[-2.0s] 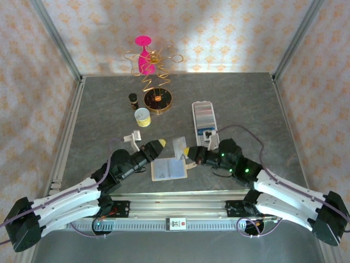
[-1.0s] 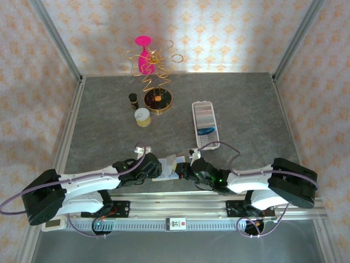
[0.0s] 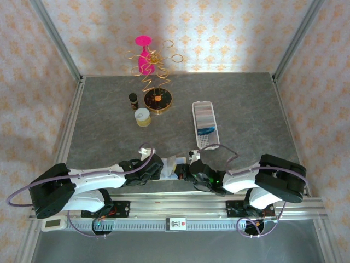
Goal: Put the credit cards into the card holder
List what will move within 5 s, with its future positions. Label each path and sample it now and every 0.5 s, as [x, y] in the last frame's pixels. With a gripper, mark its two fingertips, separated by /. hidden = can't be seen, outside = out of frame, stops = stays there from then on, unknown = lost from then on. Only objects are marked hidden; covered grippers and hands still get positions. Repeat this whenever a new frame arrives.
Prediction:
silver-white credit card: [171, 166] [172, 167] [174, 164] [171, 166] [169, 170] [167, 170] [165, 170] [164, 170] stops
robot's right gripper: [175, 167]/[175, 167] [175, 167]/[175, 167] [177, 165]/[177, 165] [174, 167]/[174, 167] [172, 171]/[172, 171] [167, 170]/[170, 171] [171, 170]/[171, 170] [167, 170]/[167, 170] [175, 169]/[175, 169] [170, 169]/[170, 169] [171, 167]/[173, 167]

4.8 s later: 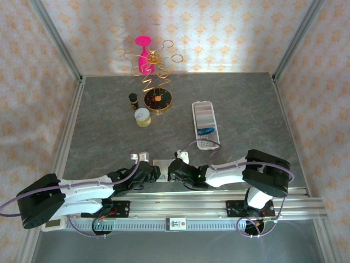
robot's left gripper: [154, 171]/[159, 170] [154, 171]/[158, 170] [154, 171]/[158, 170] [153, 172]/[157, 171] [153, 172]/[157, 171] [151, 172]/[156, 170] [142, 171]/[146, 169] [135, 168]/[140, 166] [135, 168]/[141, 165] [136, 167]/[143, 164] [140, 168]/[148, 166]
robot's right gripper: [170, 169]/[170, 169] [176, 169]/[180, 169] [170, 170]/[176, 171] [166, 170]/[171, 171] [163, 168]/[168, 168] [160, 167]/[165, 167] [154, 166]/[159, 166] [145, 162]/[152, 161] [173, 158]/[177, 158] [161, 171]/[163, 171] [166, 155]/[169, 154]

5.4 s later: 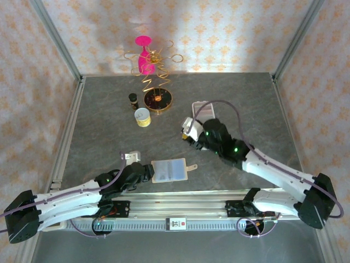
robot's left gripper: [143, 169]/[152, 167] [145, 168]/[154, 167] [146, 168]/[154, 167] [146, 168]/[154, 167] [147, 169]/[155, 167] [148, 168]/[155, 167] [148, 168]/[155, 167] stops
robot's right gripper: [185, 133]/[190, 125] [207, 124]/[221, 117] [211, 139]/[227, 136] [215, 138]/[227, 136] [218, 136]/[224, 135] [215, 136]/[225, 134] [214, 136]/[223, 134] [217, 133]/[222, 132] [217, 133]/[219, 132] [217, 130]/[218, 130] [213, 132]/[221, 130]

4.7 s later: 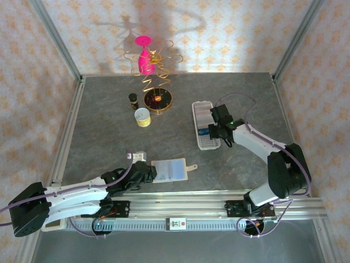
robot's left gripper: [150, 170]/[155, 169] [151, 170]/[155, 169] [151, 170]/[155, 169] [152, 170]/[156, 169] [152, 170]/[155, 170] [159, 154]/[166, 152] [193, 136]/[197, 134] [206, 135]/[209, 133] [204, 132]/[206, 130] [206, 131]/[207, 130] [208, 129]/[208, 129]
robot's right gripper: [216, 130]/[217, 130] [213, 135]/[221, 134] [216, 135]/[221, 134] [217, 133]/[219, 133] [217, 133]/[218, 132] [213, 129]/[213, 129] [213, 124]/[214, 125] [212, 125]/[212, 125] [215, 124]/[215, 124] stops

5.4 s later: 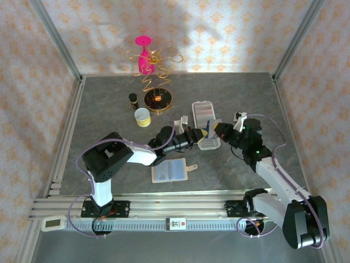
blue credit card: [208, 129] [206, 132] [201, 130] [194, 131] [190, 135] [184, 136] [182, 137] [183, 142] [181, 158] [176, 168] [174, 168]
robot's left gripper: [206, 132]/[206, 132] [203, 135]/[203, 135] [196, 134]/[196, 134] [189, 133]/[189, 133] [186, 138]/[186, 138] [178, 141]/[178, 141] [176, 140]/[176, 140] [175, 143]/[175, 143] [152, 162]/[159, 160] [149, 167]/[159, 166] [152, 168]/[162, 167]
robot's right gripper: [215, 126]/[215, 126] [214, 130]/[215, 131] [215, 132]/[215, 132] [215, 134]/[215, 134] [214, 134]/[220, 135] [212, 124]/[220, 126] [189, 136]/[192, 137] [186, 136]/[186, 136] [185, 161]/[185, 161] [180, 165]/[180, 165] [178, 165]/[178, 165]

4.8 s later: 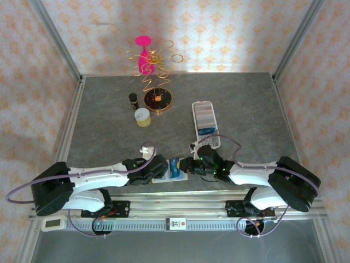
blue credit card: [174, 168] [173, 168] [172, 165] [171, 164] [170, 168] [169, 170] [168, 171] [166, 172] [165, 172] [164, 173] [162, 173]
robot's right gripper: [178, 165]/[178, 165] [176, 165]/[177, 165] [175, 161]/[175, 161] [175, 161]/[175, 161] [173, 166]/[174, 166] [173, 167]/[173, 167] [172, 168]/[172, 169] [171, 169]/[171, 169] [170, 170]/[170, 170] [166, 168]/[168, 169] [167, 170]/[167, 170]

